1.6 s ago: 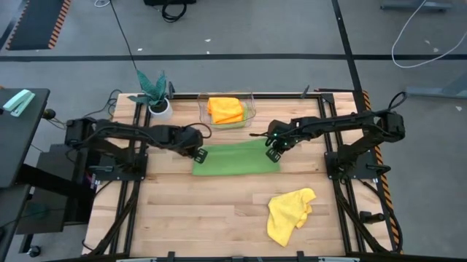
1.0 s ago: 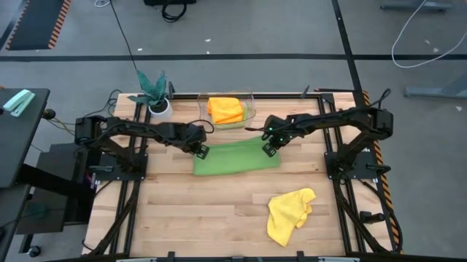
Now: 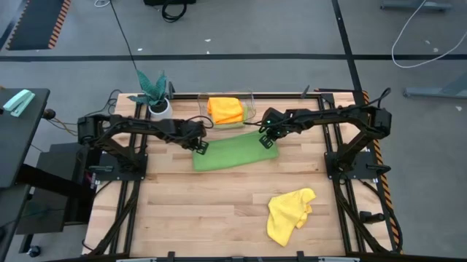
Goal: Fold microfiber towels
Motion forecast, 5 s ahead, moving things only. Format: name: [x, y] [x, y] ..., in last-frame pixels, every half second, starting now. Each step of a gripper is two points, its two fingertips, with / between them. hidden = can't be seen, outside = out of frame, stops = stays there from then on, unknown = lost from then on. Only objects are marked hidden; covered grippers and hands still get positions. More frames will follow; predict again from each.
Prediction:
green microfiber towel: [235, 151] [232, 151] [229, 150] [225, 150] [225, 150] [229, 154] [232, 155] stops
robot's left gripper: [193, 145]/[193, 145] [187, 144]/[191, 146] [181, 136]/[189, 140] [188, 140]/[195, 142] [194, 148]/[200, 151] [196, 160]/[200, 163] [201, 168]/[205, 171] [202, 164]/[206, 167] [205, 162]/[209, 165] stops
robot's right gripper: [270, 134]/[270, 133] [274, 131]/[277, 128] [274, 131]/[278, 127] [262, 134]/[265, 131] [260, 142]/[260, 142] [267, 154]/[267, 154] [267, 159]/[267, 158] [276, 150]/[278, 150] [282, 167]/[286, 167] [281, 165]/[285, 166] [281, 159]/[285, 160]

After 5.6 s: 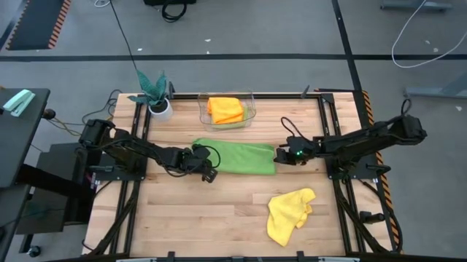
green microfiber towel: [233, 156] [233, 156] [233, 156] [233, 156] [233, 156] [233, 156] [235, 156] [245, 156] [246, 157] [241, 157] [235, 157]
robot's left gripper: [207, 163]/[211, 165] [207, 163]/[211, 166] [207, 162]/[211, 165] [203, 159]/[207, 162] [194, 149]/[197, 151] [194, 148]/[195, 148] [200, 151]/[200, 151] [213, 151]/[214, 151] [224, 152]/[224, 152] [217, 141]/[218, 142] [200, 134]/[201, 134]
robot's right gripper: [274, 161]/[278, 161] [272, 163]/[276, 163] [269, 161]/[273, 162] [262, 160]/[265, 160] [264, 158]/[264, 158] [264, 157]/[264, 157] [264, 155]/[264, 155] [274, 153]/[274, 153] [271, 150]/[271, 150] [260, 151]/[260, 151] [239, 152]/[239, 152]

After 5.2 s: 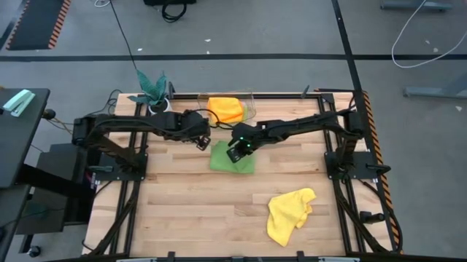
green microfiber towel: [232, 157] [230, 158] [228, 159] [226, 159] [226, 159] [226, 159] [230, 159] [239, 158] [249, 156] [253, 156] [253, 156]
robot's left gripper: [195, 131]/[196, 132] [194, 130]/[195, 130] [194, 130]/[195, 130] [193, 131]/[194, 131] [187, 133]/[188, 133] [195, 144]/[196, 144] [196, 151]/[197, 152] [205, 155]/[206, 155] [211, 150]/[212, 150] [218, 149]/[219, 149] [219, 147]/[220, 147]
robot's right gripper: [235, 153]/[235, 153] [231, 158]/[232, 158] [225, 158]/[227, 156] [219, 156]/[223, 153] [216, 159]/[219, 156] [234, 158]/[237, 155] [239, 158]/[239, 158] [254, 164]/[254, 164] [268, 161]/[268, 161] [267, 151]/[268, 151] [278, 157]/[282, 157]

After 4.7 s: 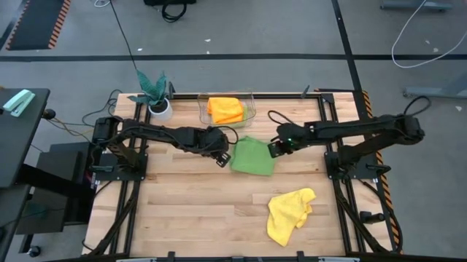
green microfiber towel: [253, 156] [253, 156] [253, 156] [253, 156] [253, 156] [251, 156] [245, 155] stops
robot's left gripper: [218, 149]/[219, 149] [221, 146]/[222, 147] [223, 146]/[224, 147] [226, 146]/[227, 146] [227, 146]/[228, 147] [227, 147]/[228, 148] [226, 148]/[227, 148] [218, 151]/[218, 152] [223, 153]/[223, 153] [224, 155]/[225, 156] [228, 158]/[229, 158]
robot's right gripper: [272, 151]/[273, 150] [275, 161]/[279, 162] [280, 162]/[284, 164] [279, 158]/[283, 160] [274, 159]/[278, 161] [268, 159]/[272, 162] [260, 159]/[264, 161] [260, 160]/[265, 162] [260, 160]/[265, 162] [259, 158]/[263, 160] [252, 158]/[256, 160]

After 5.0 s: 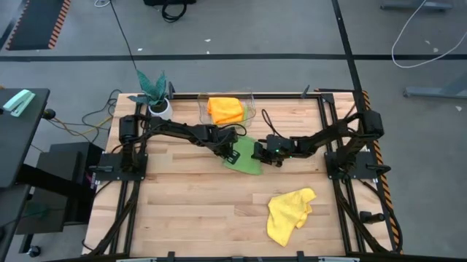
green microfiber towel: [244, 155] [240, 156] [241, 155] [244, 151] [249, 147] [248, 133] [239, 105] [221, 92] [219, 103] [227, 108] [236, 109]
robot's left gripper: [228, 158]/[229, 158] [226, 159]/[227, 159] [227, 160]/[227, 160] [226, 154]/[227, 154] [221, 140]/[222, 141] [207, 128]/[207, 128] [196, 128]/[196, 128] [198, 141]/[198, 141] [202, 137]/[203, 137] stops
robot's right gripper: [252, 158]/[256, 160] [247, 159]/[251, 161] [250, 158]/[252, 159] [258, 159]/[259, 159] [261, 152]/[261, 152] [254, 133]/[255, 133] [247, 99]/[248, 99] [222, 86]/[222, 86] [218, 94]/[218, 94] [237, 104]/[237, 104] [244, 108]/[245, 108]

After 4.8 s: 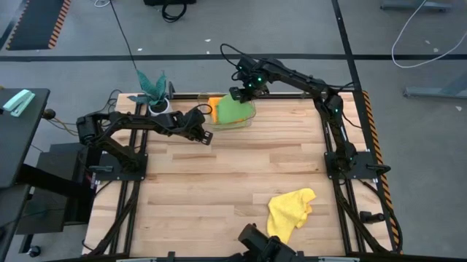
green microfiber towel: [234, 108] [238, 109] [238, 109] [239, 109] [239, 109] [238, 110] [238, 110] [239, 112] [244, 118] [247, 121] [247, 121]
clear plastic container: [227, 110] [227, 110] [227, 110] [227, 110] [227, 110] [227, 110] [227, 110] [229, 112] [236, 116] [239, 119] [239, 119]
orange folded towel: [225, 110] [225, 110] [225, 110] [225, 110] [225, 110] [225, 110] [225, 110] [227, 112] [234, 116] [238, 117] [238, 117]
pale green folded towel: [230, 115] [230, 115] [230, 115] [230, 115] [230, 115] [230, 115] [230, 115] [232, 117] [238, 122] [242, 124] [242, 124]
robot's left gripper: [204, 136]/[205, 136] [204, 136]/[204, 136] [204, 136]/[204, 136] [204, 136]/[205, 136] [205, 139]/[205, 139] [207, 142]/[208, 142] [207, 143]/[208, 143] [208, 146]/[209, 147] [208, 153]/[208, 153] stops
robot's right gripper: [241, 103]/[241, 103] [244, 111]/[248, 110] [243, 103]/[251, 102] [237, 101]/[243, 100] [233, 104]/[234, 104] [234, 109]/[234, 109] [236, 104]/[236, 104] [246, 111]/[246, 111] [254, 127]/[254, 127] [253, 120]/[253, 120] [244, 116]/[244, 116]

